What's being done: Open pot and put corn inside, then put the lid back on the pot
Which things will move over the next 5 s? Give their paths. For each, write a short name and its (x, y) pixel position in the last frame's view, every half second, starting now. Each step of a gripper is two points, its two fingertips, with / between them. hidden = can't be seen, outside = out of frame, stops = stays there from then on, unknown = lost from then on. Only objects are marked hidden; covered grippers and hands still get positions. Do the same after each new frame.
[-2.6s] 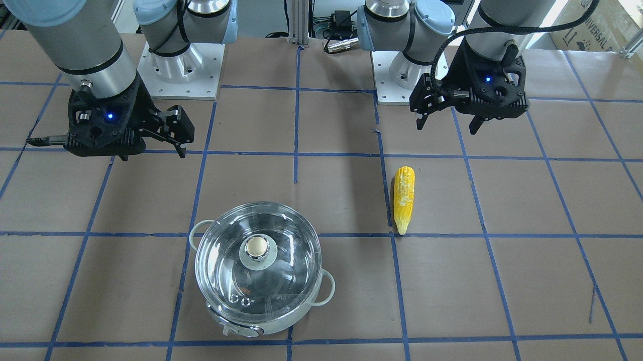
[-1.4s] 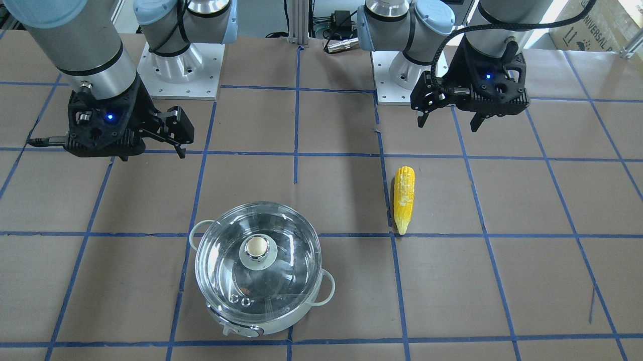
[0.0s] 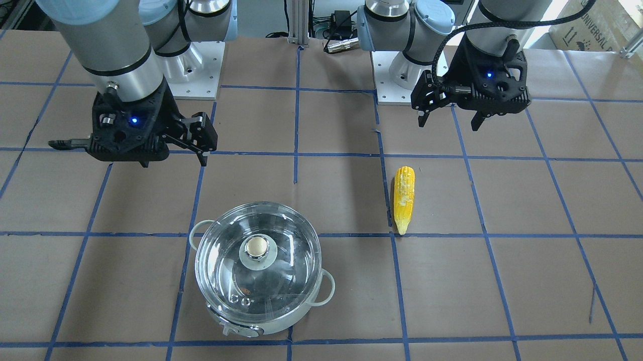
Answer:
glass pot lid: (258, 261) (258, 261) (258, 261) (258, 261) (258, 261) (257, 258) (255, 253) (223, 233) (175, 206) (136, 182) (135, 174)
robot's left gripper: (469, 130)/(421, 126) (469, 130)/(421, 126) (469, 130)/(421, 126) (469, 130)/(421, 126) (469, 131)/(421, 127) (468, 130)/(421, 127) (469, 130)/(421, 126) (467, 135)/(420, 131) (445, 159)/(405, 155) (431, 182)/(397, 176) (422, 192)/(390, 187)
robot's right gripper: (216, 172)/(164, 173) (264, 213)/(214, 212) (279, 246)/(231, 244) (281, 256)/(234, 255) (278, 256)/(237, 255) (269, 254)/(245, 253) (266, 243)/(241, 243) (251, 230)/(224, 229) (192, 198)/(163, 197) (141, 168)/(110, 167) (137, 156)/(108, 155)

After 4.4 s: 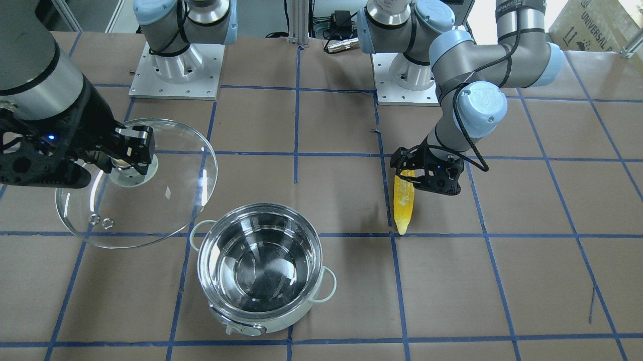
glass pot lid: (137, 183) (135, 175) (133, 167) (132, 163) (131, 163) (130, 165) (128, 167) (119, 167) (115, 166) (112, 164) (123, 164)
yellow corn cob: (404, 200) (404, 200) (404, 200) (405, 204) (387, 219) (341, 243) (302, 262) (286, 270) (279, 270) (273, 268) (270, 267)
robot's left gripper: (434, 178)/(399, 172) (424, 192)/(391, 187) (419, 192)/(390, 188) (412, 196)/(402, 194) (401, 200)/(391, 199) (357, 208)/(346, 208) (304, 236)/(292, 237) (287, 248)/(275, 249) (277, 250)/(267, 250) (286, 248)/(253, 249) (319, 238)/(272, 239)
robot's right gripper: (147, 172)/(116, 170) (137, 157)/(107, 156) (138, 154)/(108, 153) (140, 152)/(111, 151) (139, 151)/(110, 150) (139, 153)/(110, 152) (136, 155)/(106, 154) (120, 156)/(91, 155) (115, 154)/(85, 153) (116, 151)/(86, 150) (120, 149)/(91, 148)

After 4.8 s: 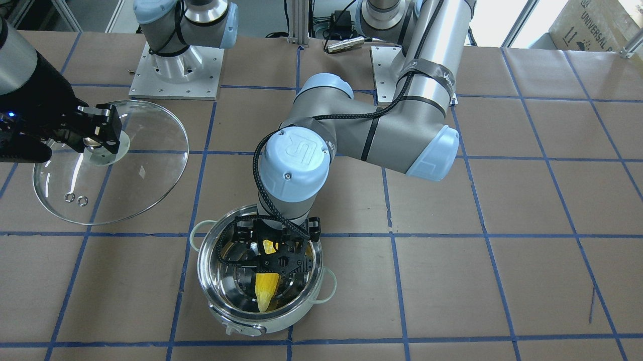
glass pot lid: (111, 162) (146, 166) (192, 189) (230, 211) (242, 226) (253, 241) (259, 249) stops
robot's left gripper: (301, 243)/(255, 243) (379, 216)/(331, 213) (445, 145)/(396, 142) (463, 126)/(413, 124) (474, 127)/(424, 125) stops
robot's right gripper: (117, 150)/(88, 149) (150, 151)/(120, 151) (224, 185)/(196, 187) (252, 222)/(227, 224) (258, 233)/(234, 236) (269, 238)/(245, 241) (271, 245)/(247, 247) stops

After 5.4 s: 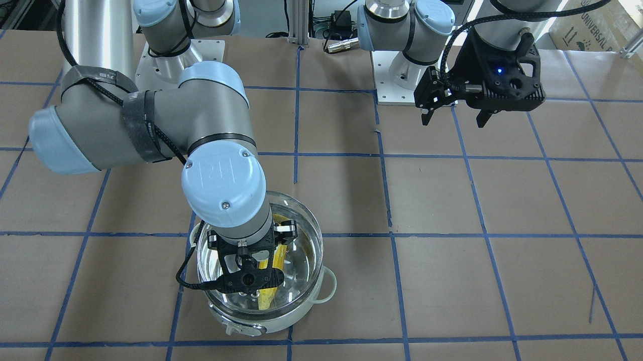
robot's right gripper: (271, 246)/(246, 248) (270, 246)/(246, 249) (272, 252)/(247, 255) (272, 254)/(247, 257) (271, 253)/(247, 256) (271, 252)/(246, 255) (271, 252)/(246, 255) (270, 254)/(245, 257) (274, 253)/(237, 258) (256, 240)/(203, 244) (186, 188)/(128, 191)

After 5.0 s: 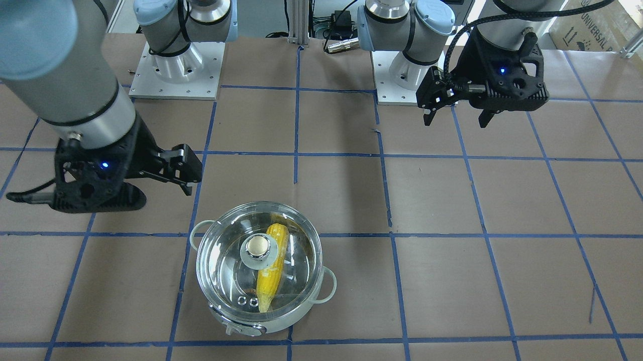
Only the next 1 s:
robot's right gripper: (190, 193)/(132, 196) (173, 160)/(118, 161) (172, 158)/(118, 158)

